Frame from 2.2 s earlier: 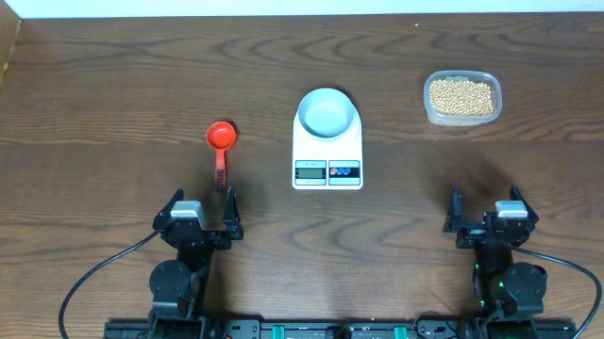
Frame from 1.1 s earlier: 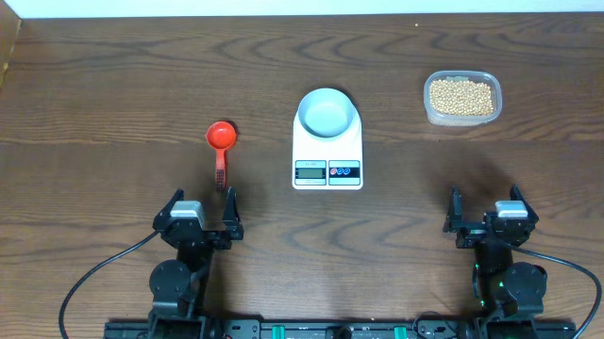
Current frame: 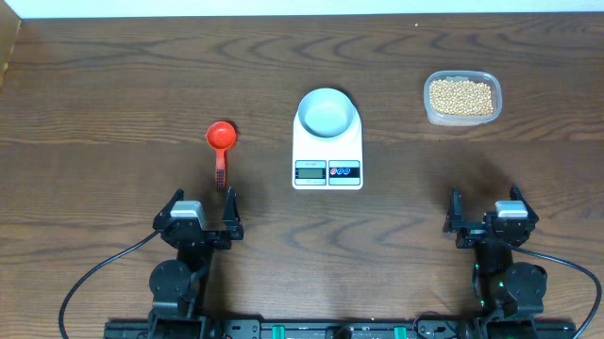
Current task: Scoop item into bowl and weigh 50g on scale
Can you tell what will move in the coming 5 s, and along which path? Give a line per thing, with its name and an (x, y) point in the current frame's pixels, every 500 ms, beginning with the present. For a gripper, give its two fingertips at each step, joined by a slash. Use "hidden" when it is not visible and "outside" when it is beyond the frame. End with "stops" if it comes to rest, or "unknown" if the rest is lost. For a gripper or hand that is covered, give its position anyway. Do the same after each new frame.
robot's left gripper: (183, 191)/(231, 192) (183, 191)/(231, 192) (183, 191)/(231, 192) (183, 191)/(231, 192) (183, 191)/(231, 192) (183, 191)/(231, 192) (183, 191)/(231, 192) (179, 182)/(228, 182) (172, 147)/(225, 147) (168, 122)/(220, 118) (146, 111)/(197, 104)

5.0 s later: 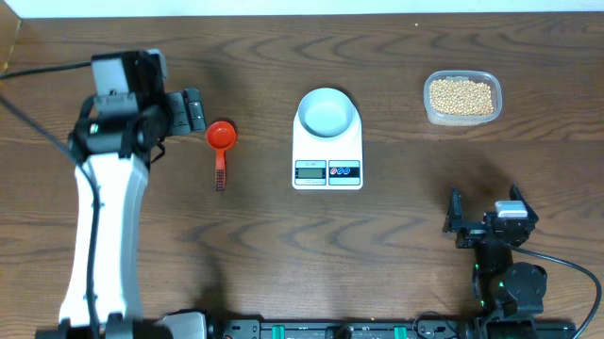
robot's left gripper: (146, 111)/(197, 104) (164, 129)/(209, 123) (166, 128)/(210, 122) (172, 136)/(215, 131) (180, 144)/(220, 139) stops

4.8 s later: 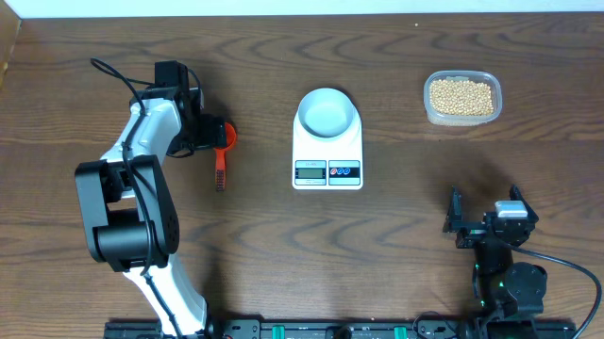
robot's left gripper: (183, 145)/(220, 140) (183, 143)/(220, 138) (183, 144)/(221, 139) (187, 144)/(217, 140) (194, 143)/(210, 141) (196, 142)/(209, 141) (204, 141)/(206, 141) (204, 141)/(206, 141) (205, 141)/(206, 141) (205, 141)/(206, 141) (201, 132)/(202, 132)

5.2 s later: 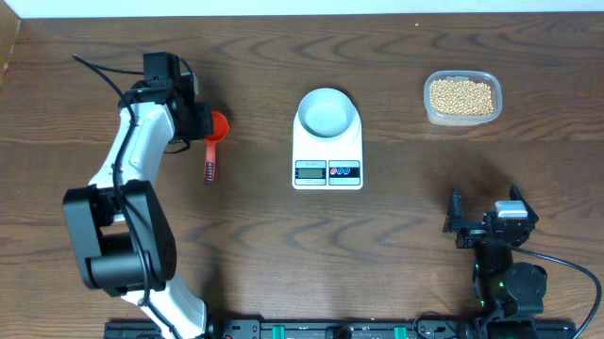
red measuring scoop: (212, 140) (208, 133) (206, 128) (218, 130) (235, 133) (237, 139) stops
robot's left gripper: (198, 127)/(200, 127) (194, 122)/(195, 122) (185, 115)/(186, 114) (200, 127)/(202, 126) (217, 138)/(217, 137) (218, 146)/(218, 145) (218, 146)/(218, 145) (219, 150)/(219, 149) stops
robot's right gripper: (454, 188)/(509, 187) (454, 188)/(509, 187) (454, 188)/(509, 187) (454, 188)/(509, 187) (454, 188)/(509, 187) (454, 188)/(509, 187) (454, 188)/(509, 187) (454, 188)/(509, 187) (452, 189)/(506, 187) (441, 192)/(490, 189) (426, 160)/(472, 153)

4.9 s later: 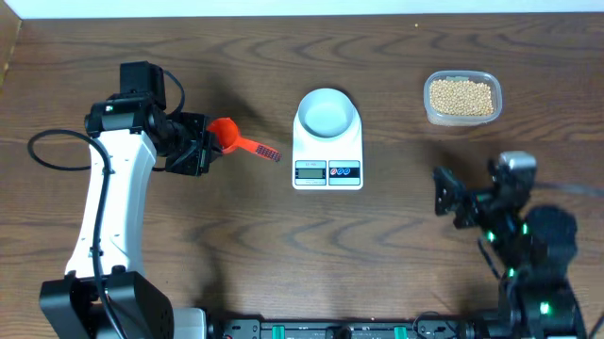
red measuring scoop: (239, 140) (240, 139) (275, 133) (295, 133) (320, 135) (329, 138) (330, 138) (331, 139) (333, 139) stops
robot's left gripper: (220, 151)/(220, 149) (222, 151)/(222, 149) (256, 145)/(257, 144) (279, 147)/(279, 145) (301, 149)/(301, 147) (311, 154)/(311, 152) (311, 154)/(311, 152) (313, 155)/(313, 154) (314, 156)/(314, 154) (314, 156)/(314, 154) (314, 171)/(315, 135)
robot's right gripper: (437, 168)/(485, 163) (390, 133)/(415, 122) (356, 138)/(372, 143) (330, 148)/(346, 148) (329, 148)/(344, 148) (333, 143)/(345, 146) (337, 140)/(345, 143) (334, 139)/(341, 141) (337, 139)/(339, 140) stops

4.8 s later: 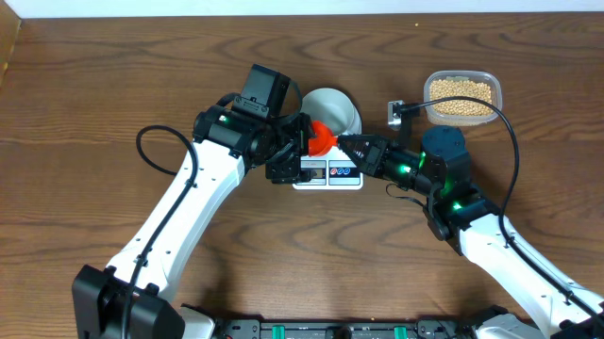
red measuring scoop: (336, 139) (338, 137) (363, 127) (383, 133) (434, 131) (451, 130) (457, 131) (459, 131) (459, 131) (457, 134) (457, 136)
robot's left gripper: (314, 173)/(314, 137) (297, 158)/(305, 122) (250, 133)/(278, 114) (236, 133)/(268, 121) (224, 134)/(257, 122) (251, 132)/(253, 132) (273, 141)/(274, 141) (308, 172)/(309, 172) (322, 183)/(323, 183) (322, 171)/(324, 171) (323, 170)/(324, 170)
robot's right gripper: (340, 140)/(340, 140) (345, 136)/(345, 136) (370, 126)/(370, 126) (383, 132)/(383, 132) (436, 122)/(436, 122) (456, 125)/(456, 125) (456, 125)/(456, 125) (456, 125)/(456, 125) (456, 126)/(456, 126) (453, 129)/(453, 129) (453, 130)/(453, 130)

